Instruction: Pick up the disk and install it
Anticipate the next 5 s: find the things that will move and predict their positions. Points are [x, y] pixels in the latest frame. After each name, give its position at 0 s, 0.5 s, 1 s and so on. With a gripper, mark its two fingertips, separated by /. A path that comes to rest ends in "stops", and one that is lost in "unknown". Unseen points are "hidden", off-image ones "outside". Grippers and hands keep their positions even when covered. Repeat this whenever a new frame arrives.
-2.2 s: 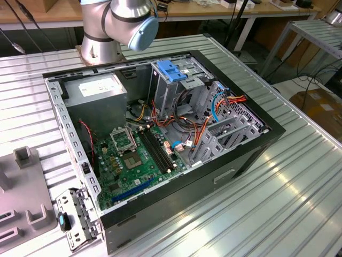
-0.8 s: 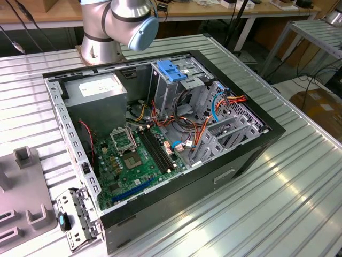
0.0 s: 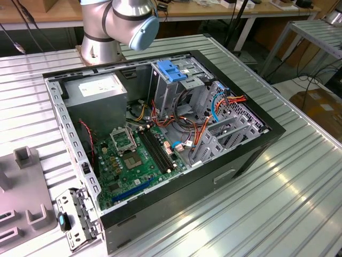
hard disk in blue caddy: hidden hidden hidden hidden hidden hidden hidden hidden [0, 63] [0, 58] [0, 52]

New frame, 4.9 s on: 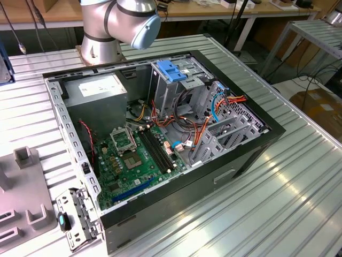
hard disk in blue caddy: [0, 54] [0, 47] [0, 39] [2, 35] [5, 33] [15, 33] [28, 32] [37, 32] [45, 32] [51, 32] [57, 32]
gripper: outside outside outside outside outside outside outside [2, 6]/[5, 16] [12, 6]/[15, 16] [20, 7]/[24, 16] [28, 7]/[32, 16]

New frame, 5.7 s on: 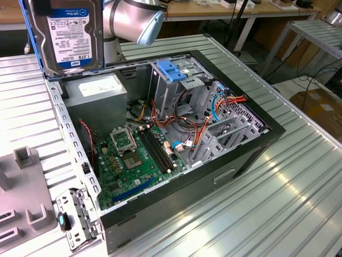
hard disk in blue caddy: [66, 32] [74, 32] [82, 32] [90, 31] [98, 31] [98, 31] [98, 32] [101, 34] [106, 39] [111, 41] [117, 43]
gripper: [40, 8]/[45, 17] [52, 8]/[57, 17] [62, 8]/[68, 17] [72, 8]/[77, 17] [77, 8]/[83, 17] [77, 8]/[83, 17] [77, 8]/[83, 17] [79, 11]/[85, 19] [84, 16]/[90, 25] [89, 21]/[95, 30] [95, 24]/[101, 33]

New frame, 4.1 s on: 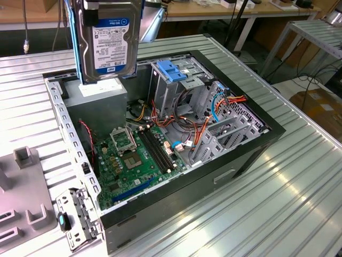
hard disk in blue caddy: [107, 40] [113, 41] [118, 43] [125, 44] [132, 44] [140, 44] [148, 44] [151, 47] [154, 50] [156, 52] [157, 53]
gripper: [85, 17]/[91, 26] [90, 22]/[96, 31] [97, 24]/[103, 33] [106, 24]/[113, 33] [118, 24]/[125, 33] [127, 25]/[134, 33] [130, 26]/[138, 34] [133, 28]/[141, 36] [137, 32]/[145, 41] [139, 34]/[147, 43] [140, 35]/[148, 44]

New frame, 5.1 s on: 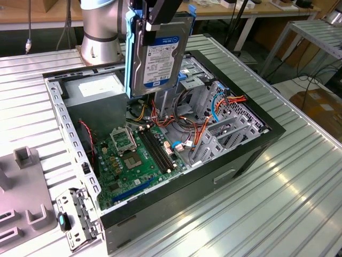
hard disk in blue caddy: [158, 54] [162, 56] [166, 58] [170, 60] [174, 63] [181, 63] [189, 63] [197, 65] [204, 70] [210, 73] [213, 73]
gripper: [140, 36]/[148, 44] [143, 38]/[151, 47] [146, 42]/[154, 51] [149, 46]/[158, 55] [157, 46]/[166, 56] [171, 45]/[180, 54] [177, 45]/[186, 54] [184, 49]/[194, 59] [191, 55]/[201, 64] [197, 58]/[207, 67] [201, 58]/[212, 68]

